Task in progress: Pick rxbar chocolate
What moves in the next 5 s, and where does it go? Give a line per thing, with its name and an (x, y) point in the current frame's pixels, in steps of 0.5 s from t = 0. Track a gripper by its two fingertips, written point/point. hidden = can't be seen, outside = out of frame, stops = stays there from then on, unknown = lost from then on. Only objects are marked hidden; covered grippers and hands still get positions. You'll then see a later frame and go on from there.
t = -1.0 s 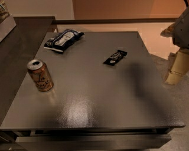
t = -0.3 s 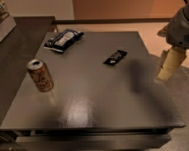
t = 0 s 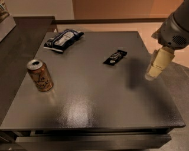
black RXBAR chocolate bar: (115, 58) (115, 58) (115, 58) (115, 58) (115, 58) (115, 58) (115, 58) (115, 58) (115, 58) (114, 55) (114, 54)
robot gripper: (149, 78)/(153, 36) (135, 76)/(144, 41) (124, 73)/(137, 44) (116, 69)/(127, 48) (113, 66)/(122, 49) (112, 64)/(118, 51) (112, 62)/(115, 56) (112, 62)/(114, 57) (112, 61)/(114, 58) (112, 59)/(113, 55) (112, 55)/(113, 52)

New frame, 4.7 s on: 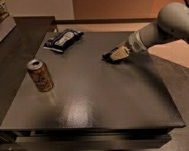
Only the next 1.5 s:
robot gripper: (111, 58)/(113, 55) (113, 53)/(113, 50) (114, 49)/(114, 46) (115, 46)/(114, 43)

